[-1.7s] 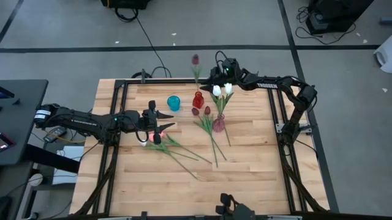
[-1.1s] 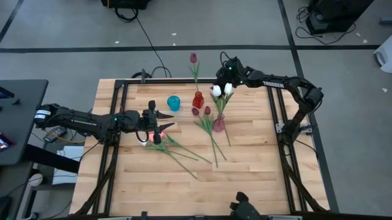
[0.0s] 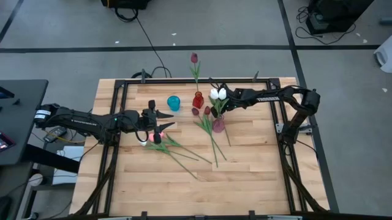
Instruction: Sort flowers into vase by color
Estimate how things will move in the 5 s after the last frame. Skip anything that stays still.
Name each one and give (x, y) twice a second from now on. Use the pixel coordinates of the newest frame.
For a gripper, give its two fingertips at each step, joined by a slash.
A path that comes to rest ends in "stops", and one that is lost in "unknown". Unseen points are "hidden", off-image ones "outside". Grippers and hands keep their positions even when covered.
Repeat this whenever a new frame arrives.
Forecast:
pink tulip: (222, 120) (222, 120) (222, 120) (227, 118) (232, 117) (235, 117) (238, 117) (236, 113) (240, 108) (245, 102) (235, 77)
robot's right gripper: (218, 108)/(222, 106) (220, 109)/(225, 106) (209, 106)/(212, 102) (223, 106)/(227, 103) (235, 108)/(240, 105) (235, 116)/(240, 113) (236, 120)/(241, 118) (238, 118)/(238, 118) (243, 110)/(243, 109) (250, 106)/(250, 106) (242, 87)/(242, 87)

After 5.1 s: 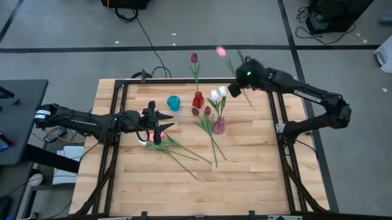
pink tulip: (233, 71) (199, 56) (175, 66) (161, 73) (159, 79) (156, 87) (156, 84) (157, 80) (157, 79) (160, 88) (160, 91)
robot's left gripper: (173, 117)/(174, 123) (164, 118)/(163, 125) (162, 121)/(162, 127) (163, 121)/(162, 127) (162, 118)/(163, 125) stops
robot's right gripper: (236, 79)/(236, 79) (202, 63)/(202, 63) (168, 76)/(168, 75) (167, 76)/(166, 76) (161, 89)/(161, 88) (158, 94)/(158, 93) (158, 88)/(158, 88) (160, 84)/(160, 84) (161, 85)/(161, 84) (163, 88)/(162, 85) (166, 86)/(166, 81)

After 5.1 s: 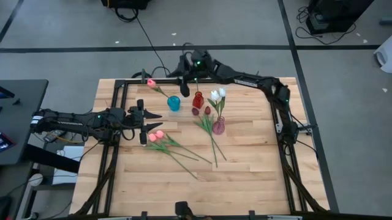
dark red tulip: (206, 130) (206, 130) (206, 130) (206, 130) (206, 130) (206, 130) (206, 130) (206, 130) (203, 132) (197, 135) (197, 136)
dark red tulip: (211, 132) (211, 132) (211, 132) (211, 132) (211, 132) (211, 132) (211, 132) (211, 132) (207, 133) (200, 136) (201, 137)
robot's left gripper: (162, 116)/(162, 123) (161, 118)/(162, 124) (162, 118)/(163, 124) (164, 121)/(164, 127) (164, 128)/(164, 134) (164, 123)/(164, 129) (163, 119)/(164, 124) (163, 118)/(164, 123) (163, 118)/(164, 124) (163, 119)/(164, 124) (164, 124)/(164, 130)
robot's right gripper: (167, 81)/(167, 77) (182, 66)/(183, 59) (183, 104)/(184, 98) (188, 133)/(190, 127) (190, 145)/(193, 140) (185, 152)/(187, 147) (184, 156)/(187, 151) (211, 153)/(215, 150) (213, 152)/(216, 150) (214, 150)/(214, 149) (207, 150)/(207, 150)

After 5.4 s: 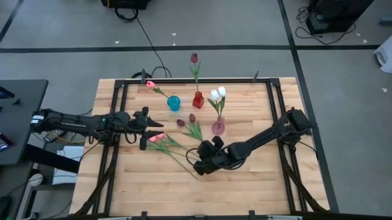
dark red tulip: (197, 136) (197, 136) (197, 136) (196, 136) (195, 137) (194, 135) (185, 128) (177, 126) (174, 126) (175, 128) (177, 131)
dark red tulip: (201, 137) (201, 137) (201, 137) (201, 137) (199, 137) (197, 135) (190, 127) (183, 125) (181, 124) (181, 127) (183, 130)
robot's left gripper: (164, 126)/(164, 132) (164, 126)/(163, 132) (164, 126)/(163, 132) (164, 126)/(163, 132) (164, 126)/(163, 132) (163, 126)/(163, 132) (165, 127)/(165, 133) (177, 140)/(175, 146) (191, 136)/(190, 142) (194, 133)/(193, 138) (193, 138)/(193, 138)
robot's right gripper: (197, 152)/(198, 151) (201, 147)/(205, 144) (199, 142)/(203, 138) (200, 141)/(204, 138) (200, 142)/(203, 140) (201, 140)/(201, 140) (195, 133)/(195, 133) (186, 132)/(186, 131) stops

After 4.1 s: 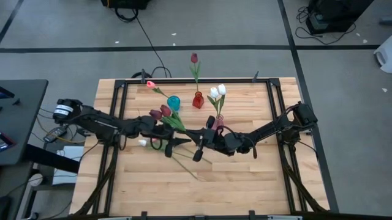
dark red tulip: (174, 126) (176, 129) (178, 132) (179, 134) (180, 135) (179, 134) (180, 134) (179, 133) (181, 134) (182, 136) (177, 137)
dark red tulip: (180, 124) (182, 128) (183, 131) (184, 134) (185, 135) (184, 134) (185, 132) (185, 130) (187, 128) (197, 123) (199, 123)
robot's left gripper: (192, 134)/(192, 140) (194, 133)/(193, 138) (193, 139)/(193, 139) (189, 144)/(189, 144) (189, 143)/(189, 144) (189, 143)/(189, 144) (191, 141)/(191, 142) (191, 141)/(191, 142) (190, 142)/(189, 144) (188, 143)/(188, 144) (181, 142)/(181, 142)
robot's right gripper: (184, 131)/(184, 130) (184, 132)/(184, 132) (184, 134)/(186, 131) (188, 140)/(190, 136) (185, 139)/(187, 134) (189, 141)/(191, 137) (186, 139)/(188, 134) (186, 135)/(186, 135) (189, 135)/(189, 135) (201, 130)/(201, 130) (202, 132)/(202, 132)

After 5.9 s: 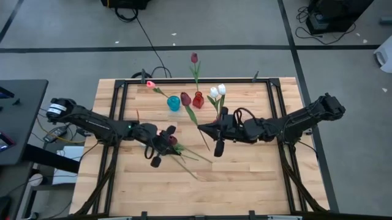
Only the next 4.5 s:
dark red tulip: (176, 148) (171, 148) (169, 149) (168, 147) (168, 147) (168, 147) (166, 142) (170, 129) (187, 117) (196, 103)
dark red tulip: (193, 116) (194, 123) (202, 145) (205, 155) (205, 155) (205, 155) (205, 154) (204, 140) (203, 136) (203, 136)
pink tulip: (178, 145) (178, 145) (178, 145) (178, 145) (178, 145) (178, 145) (178, 145) (176, 136) (175, 133) (175, 133)
robot's left gripper: (181, 154)/(181, 154) (175, 154)/(175, 154) (171, 154)/(171, 155) (171, 151)/(171, 152) (172, 150)/(171, 151) (172, 150)/(172, 151) (173, 146)/(173, 147) (178, 128)/(178, 129) (194, 120)/(194, 120) (199, 101)/(200, 101)
robot's right gripper: (198, 127)/(198, 126) (198, 126)/(198, 126) (198, 120)/(198, 120) (194, 117)/(194, 117) (193, 118)/(193, 118) (193, 119)/(193, 118) (196, 123)/(196, 123) (205, 134)/(205, 133) (212, 142)/(212, 141) (221, 144)/(221, 144)

